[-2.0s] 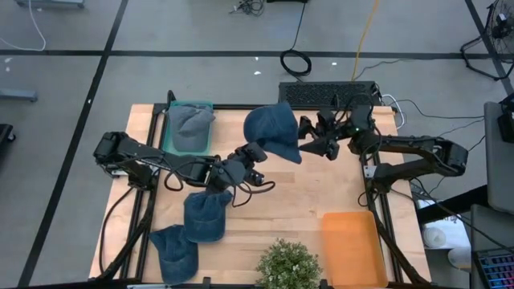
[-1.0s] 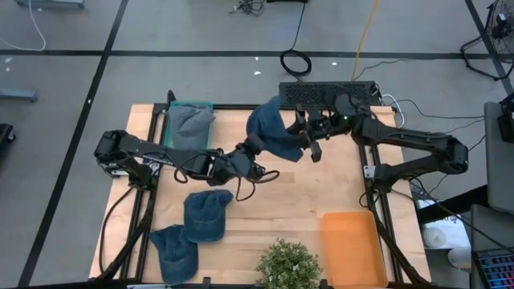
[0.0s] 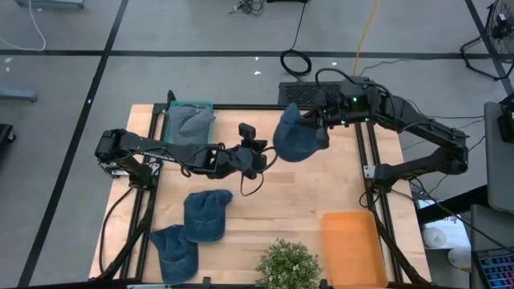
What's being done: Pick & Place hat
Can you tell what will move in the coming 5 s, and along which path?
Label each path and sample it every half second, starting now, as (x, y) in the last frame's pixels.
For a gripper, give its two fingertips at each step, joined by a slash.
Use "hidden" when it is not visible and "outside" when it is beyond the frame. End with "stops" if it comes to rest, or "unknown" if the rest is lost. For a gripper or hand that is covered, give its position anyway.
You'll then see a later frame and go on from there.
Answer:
dark blue baseball cap: (297, 135) (295, 133) (287, 138) (279, 147) (283, 162) (287, 177) (287, 165) (293, 149) (312, 174) (342, 201) (349, 230)
robot's left gripper: (267, 140)/(267, 142) (249, 142)/(249, 144) (226, 137)/(225, 140) (219, 115)/(219, 117) (219, 106)/(219, 107) stops
robot's right gripper: (296, 122)/(296, 122) (291, 117)/(291, 117) (277, 123)/(277, 123) (270, 142)/(270, 142) (280, 166)/(280, 166) (284, 168)/(284, 168) (284, 153)/(284, 153) (293, 136)/(293, 136) (321, 165)/(321, 165) (355, 192)/(355, 192) (362, 231)/(362, 231)

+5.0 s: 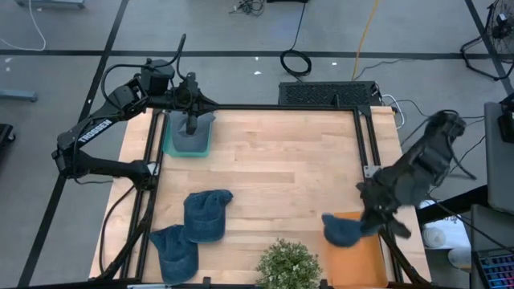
dark blue baseball cap: (349, 230) (352, 249) (355, 263) (353, 259) (352, 255) (349, 250) stops
robot's right gripper: (362, 231)/(362, 231) (365, 259)/(365, 259) (365, 267)/(365, 267) (361, 268)/(361, 267) (354, 259)/(352, 254) (345, 244)/(345, 232) (348, 236)/(350, 227) (352, 217)/(355, 209) (335, 237)/(332, 231) (345, 252)/(345, 252) (351, 241)/(351, 241)

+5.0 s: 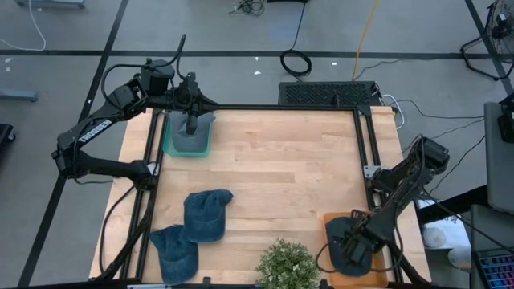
robot's left gripper: (219, 106)/(219, 108) (219, 106)/(219, 108) (219, 106)/(219, 108) (219, 106)/(219, 108) (219, 106)/(219, 108) (219, 106)/(219, 108) (219, 106)/(219, 108) (221, 98)/(222, 100) (223, 97)/(223, 98) (220, 144)/(220, 147) (209, 176)/(211, 187)
robot's right gripper: (351, 241)/(351, 241) (347, 234)/(347, 234) (312, 175)/(312, 175) (303, 166)/(303, 166) (303, 156)/(303, 156) (305, 144)/(305, 144) stops

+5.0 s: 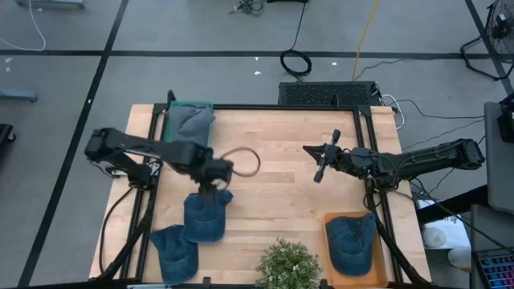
dark blue baseball cap: (206, 215) (206, 215) (206, 215) (206, 218) (208, 224) (209, 224) (209, 224) (209, 224) (209, 224) (209, 219) (216, 197)
robot's left gripper: (209, 176)/(211, 187) (210, 197)/(212, 208) (206, 200)/(210, 212) (199, 203)/(202, 213) (200, 211)/(202, 222) (204, 212)/(204, 221) (210, 216)/(211, 224) (206, 213)/(207, 226) (208, 215)/(209, 226) (211, 212)/(212, 220) (220, 207)/(220, 207)

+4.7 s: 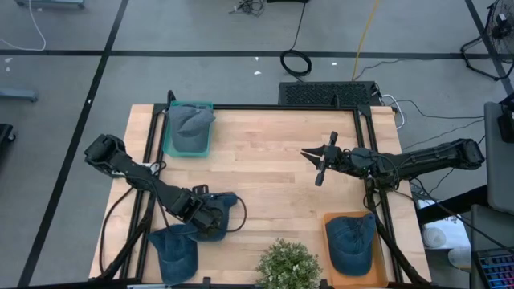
dark blue baseball cap: (210, 216) (221, 184) (232, 152) (241, 134) (246, 131) (253, 136) (255, 142) stops
robot's left gripper: (212, 214)/(212, 215) (229, 193)/(229, 193) (238, 152)/(238, 152) (240, 136)/(240, 136) (250, 139)/(250, 139) (256, 146)/(256, 146) (258, 157)/(258, 157) stops
robot's right gripper: (301, 151)/(302, 149) (301, 151)/(302, 149) (301, 151)/(302, 149) (301, 151)/(302, 149) (304, 129)/(305, 127) (288, 119)/(288, 117) (284, 123)/(283, 119) (280, 144)/(276, 137) (281, 148)/(275, 142) (278, 134)/(277, 129) (274, 146)/(271, 141)

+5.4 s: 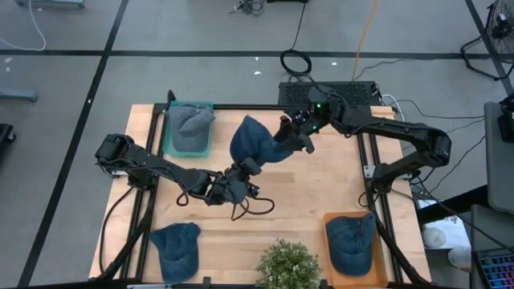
dark blue baseball cap: (258, 144) (257, 143) (259, 142) (284, 153) (288, 135) (312, 168) (335, 202) (347, 224) (354, 237) (348, 231) (341, 226)
robot's left gripper: (259, 154)/(259, 154) (259, 152)/(258, 152) (259, 153)/(258, 153) (262, 152)/(263, 157) (244, 143)/(246, 154) (208, 124)/(209, 135) (171, 106)/(174, 117) stops
robot's right gripper: (275, 150)/(270, 144) (270, 148)/(270, 139) (274, 148)/(274, 148) (281, 145)/(281, 145) (292, 135)/(292, 135) (324, 172)/(324, 172) (353, 209)/(353, 209) (367, 245)/(367, 245) (377, 252)/(377, 252) (372, 243)/(372, 243) (356, 223)/(356, 223)

